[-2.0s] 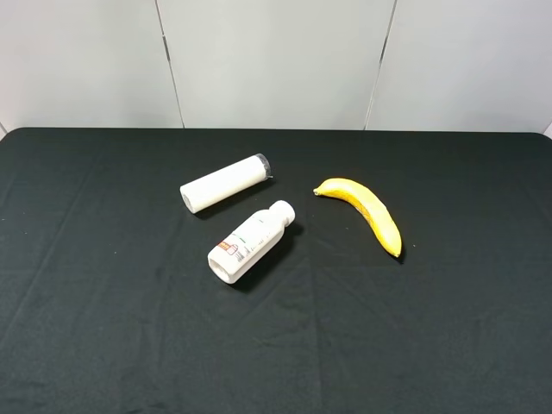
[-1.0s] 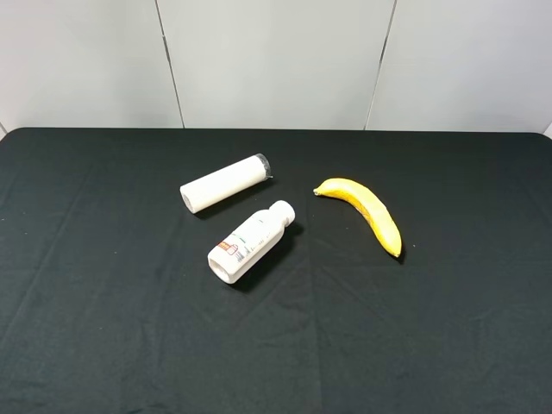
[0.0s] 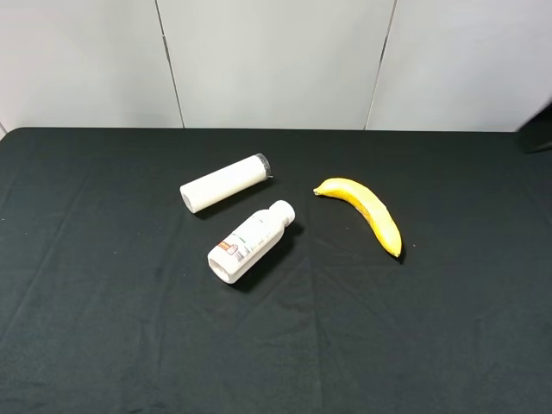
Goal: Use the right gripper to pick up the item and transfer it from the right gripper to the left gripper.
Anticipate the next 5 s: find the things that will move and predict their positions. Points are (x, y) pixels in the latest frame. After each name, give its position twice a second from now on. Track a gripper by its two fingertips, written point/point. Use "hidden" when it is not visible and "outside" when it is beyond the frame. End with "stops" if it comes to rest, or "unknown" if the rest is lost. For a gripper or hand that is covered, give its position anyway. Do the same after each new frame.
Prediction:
yellow banana: (368, 207) (368, 207) (368, 207) (368, 207) (368, 207) (368, 207) (364, 210) (375, 178) (392, 135) (397, 107) (362, 111)
right gripper: (520, 143)/(550, 138) (453, 185)/(496, 169) (386, 227)/(441, 201) (370, 240)/(422, 210) (363, 247)/(411, 218) (368, 254)/(408, 228) (381, 254)/(404, 236) (398, 222)/(419, 207) (415, 181)/(440, 166) (427, 161)/(451, 146) (404, 167)/(427, 152)

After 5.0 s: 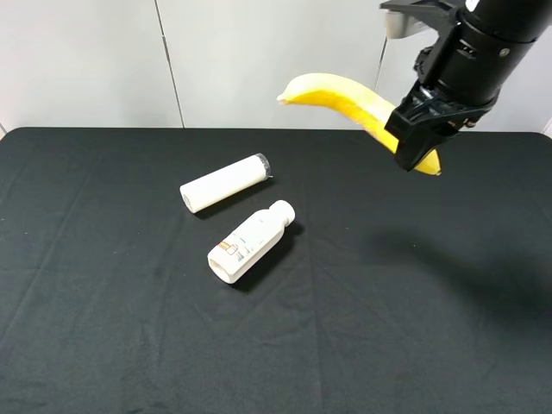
yellow banana: (362, 111) (323, 130) (294, 146) stops
right gripper: (404, 167)/(427, 152) (382, 181)/(403, 165) (364, 194)/(385, 176) (361, 196)/(383, 178) (361, 196)/(383, 178) (361, 196)/(383, 178) (361, 196)/(383, 178) (361, 196)/(383, 178) (359, 196)/(381, 178) (357, 197)/(380, 178) (341, 207)/(383, 174)
left gripper: outside outside outside outside (35, 214)/(18, 141) (141, 177)/(98, 108) (224, 175)/(186, 105) (264, 178)/(225, 112) (263, 169)/(232, 120) (262, 160)/(240, 129) (261, 158)/(241, 131)

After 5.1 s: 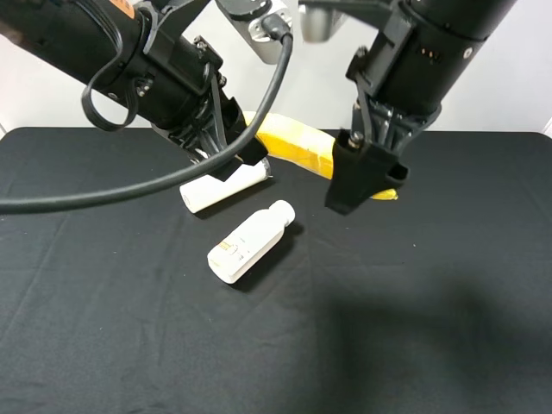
yellow banana: (294, 146) (294, 146) (289, 162) (281, 187) (273, 206) (275, 200) (278, 192) (278, 192) (278, 192) (257, 179) (209, 148)
right gripper: (336, 210)/(384, 173) (341, 161)/(401, 133) (399, 151)/(455, 134) (465, 167)/(511, 165) (544, 209)/(550, 207) outside outside outside outside outside outside
left gripper: (261, 159)/(241, 131) (261, 159)/(241, 131) (256, 172)/(238, 145) (247, 194)/(232, 166) (241, 212)/(228, 184) (243, 207)/(229, 180) (247, 200)/(232, 173) (247, 200)/(232, 173) (247, 200)/(232, 173) (228, 188)/(213, 163) (185, 160)/(169, 143)

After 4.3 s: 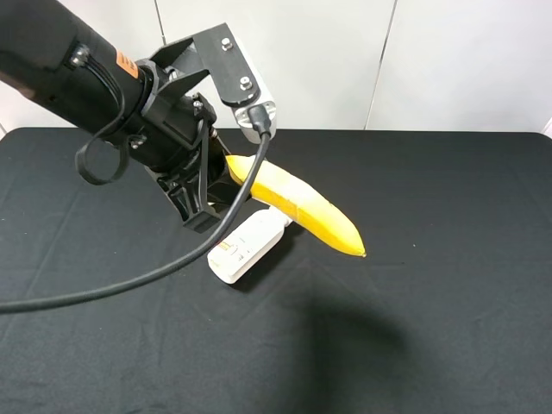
yellow banana: (278, 192) (230, 162) (182, 131) (144, 107) (152, 145) (133, 176) (127, 187) (130, 193) stops
left gripper: (247, 200)/(232, 173) (204, 172)/(188, 152) (160, 144)/(145, 131) (127, 124)/(110, 117) (138, 161)/(121, 154) (121, 193)/(104, 186) (124, 194)/(90, 199) (136, 189)/(80, 205) (132, 190)/(68, 204) (100, 178)/(22, 184) outside

